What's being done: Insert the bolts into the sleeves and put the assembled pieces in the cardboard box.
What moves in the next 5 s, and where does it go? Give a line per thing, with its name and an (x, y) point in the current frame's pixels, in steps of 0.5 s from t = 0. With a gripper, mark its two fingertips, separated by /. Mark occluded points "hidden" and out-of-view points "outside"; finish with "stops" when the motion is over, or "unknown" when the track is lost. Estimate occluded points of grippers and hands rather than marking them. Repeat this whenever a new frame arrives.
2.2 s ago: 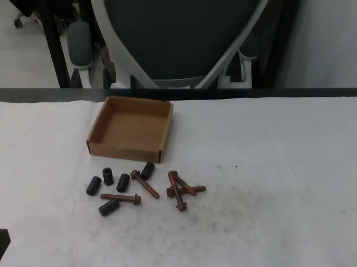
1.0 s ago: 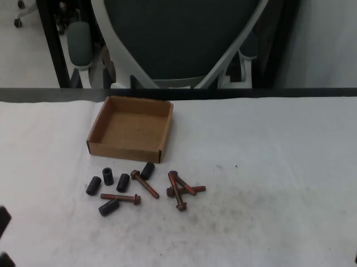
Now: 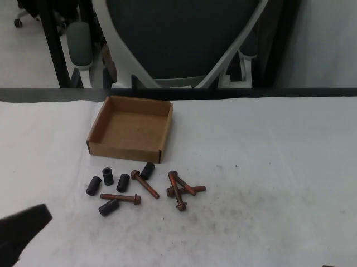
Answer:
black cylindrical sleeve: (109, 207) (109, 207) hidden hidden hidden hidden hidden hidden hidden (94, 207) (91, 224)
left gripper: (45, 206)/(50, 216) (91, 200)/(94, 210) (105, 197)/(110, 206) (103, 204)/(113, 214) (103, 204)/(114, 216) (104, 202)/(113, 213) (103, 200)/(110, 210) (99, 198)/(104, 208) (96, 196)/(101, 206) (93, 199)/(97, 208) (91, 215)/(95, 225)
right gripper: outside outside (235, 230)/(237, 238) (204, 185)/(206, 192) (205, 180)/(207, 188) (205, 175)/(206, 183) (208, 193)/(208, 202) (215, 228)/(212, 237) (216, 246)/(212, 255) (197, 203)/(193, 211) (184, 185)/(179, 192)

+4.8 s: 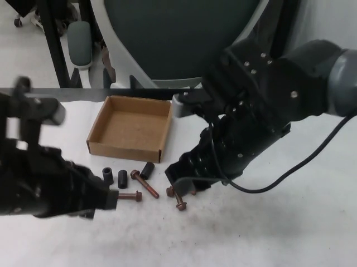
black cylindrical sleeve: (88, 209) (96, 246) hidden hidden hidden hidden hidden hidden hidden hidden hidden
left gripper: (88, 200)/(92, 210) (95, 238)/(99, 248) outside outside outside outside outside outside outside outside outside
right gripper: (184, 185)/(179, 192) (184, 185)/(179, 192) (185, 186)/(181, 194) (186, 188)/(182, 196) (188, 190)/(184, 198) (189, 191)/(185, 199) (190, 192)/(185, 200) (191, 194)/(186, 202) (191, 190)/(187, 197) (189, 191)/(181, 201) (181, 169)/(160, 181)

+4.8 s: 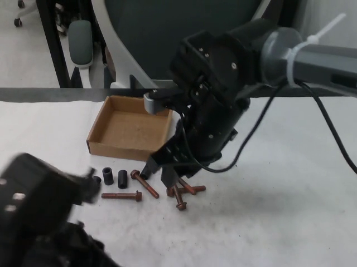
black cylindrical sleeve: hidden hidden hidden hidden hidden hidden hidden hidden hidden (131, 263) (149, 247)
copper-colored flange bolt: (144, 184) (144, 184) (144, 184) (144, 184) (145, 183) (144, 179) (132, 149) (145, 104) (185, 97) (209, 119) (202, 148)
left gripper: outside outside outside outside outside outside outside outside outside (130, 250)/(138, 266) (148, 234)/(156, 252)
right gripper: (187, 173)/(167, 184) (172, 164)/(150, 175) (162, 173)/(141, 184) (155, 177)/(136, 189) (152, 179)/(139, 188) (148, 177)/(140, 183) (137, 147)/(130, 152) (147, 101)/(143, 109) (182, 99)/(185, 111) (204, 121)/(205, 131) (198, 147)/(195, 156)

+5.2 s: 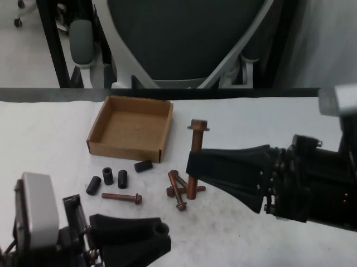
black cylindrical sleeve: (161, 236) (165, 222) (167, 228) (173, 233) (178, 245) (183, 244) (192, 245) (193, 239) (178, 221) (177, 227) (180, 247)
copper-colored flange bolt: (195, 159) (194, 162) (191, 172) (190, 186) (186, 193) (187, 199) (187, 203) (187, 198) (190, 181) (191, 188) (192, 214)
left gripper: (160, 223)/(168, 243) (164, 210)/(173, 229) (167, 215)/(176, 235) (173, 220)/(181, 241) (179, 231)/(186, 253) (183, 230)/(190, 253) (193, 232)/(201, 254) (194, 226)/(202, 246) (180, 206)/(187, 225) (179, 211)/(185, 230) (182, 233)/(187, 253)
right gripper: (192, 157)/(189, 167) (191, 160)/(188, 169) (189, 169)/(186, 180) (189, 182)/(186, 194) (186, 188)/(182, 202) (186, 193)/(182, 207) (186, 198)/(182, 212) (187, 193)/(183, 207) (190, 178)/(186, 190) (190, 187)/(187, 199) (190, 215)/(187, 229)

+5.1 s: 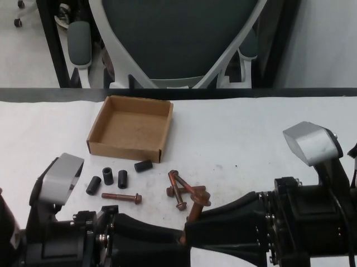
black cylindrical sleeve: (181, 251) (180, 254) (183, 246) (165, 194) (147, 142) (112, 89) (98, 73) (140, 101) (139, 99) (126, 93) (134, 86)
copper-colored flange bolt: (192, 219) (191, 223) (193, 217) (178, 167) (163, 116) (123, 72) (98, 72) (140, 100) (140, 99) (127, 93) (134, 86)
left gripper: (183, 238)/(188, 258) (182, 240)/(187, 260) (185, 231)/(191, 254) (167, 177)/(176, 199) (148, 123)/(162, 143) (109, 66)/(130, 85) (93, 51)/(116, 68) (137, 85)/(153, 99) (136, 88)/(149, 97) (122, 85)/(135, 91) (124, 79)/(136, 84)
right gripper: (190, 221)/(187, 235) (192, 224)/(187, 244) (192, 218)/(189, 237) outside outside outside outside outside outside outside outside

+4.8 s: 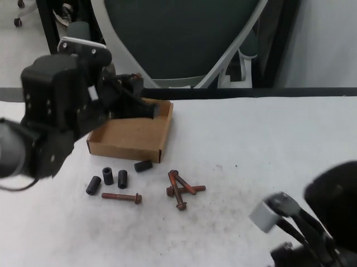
black cylindrical sleeve: (134, 86) hidden hidden hidden (125, 128) (131, 128) (134, 129) stops
copper-colored flange bolt: (134, 86) hidden hidden hidden (127, 122) (133, 122) (136, 122) stops
copper-colored flange bolt: (183, 182) (183, 182) (183, 182) (183, 182) (183, 182) (186, 181) (189, 182) (193, 184) (196, 186) (218, 189) (237, 218)
left gripper: (129, 78)/(141, 84) (117, 79)/(128, 83) (116, 100)/(127, 102) (114, 104)/(126, 107) (109, 103)/(125, 106) (90, 70)/(108, 76) (83, 80)/(99, 88) (86, 124)/(97, 132) (89, 167)/(95, 176) (71, 187)/(73, 195) (59, 182)/(61, 201)
right gripper: outside (224, 199)/(218, 203) (207, 180)/(202, 183) (205, 181)/(188, 182) (200, 183)/(181, 184) (199, 186)/(181, 188) (202, 191)/(187, 193) (207, 196)/(195, 198) (211, 201)/(203, 203) (236, 207)/(228, 209) (258, 237)/(250, 240)

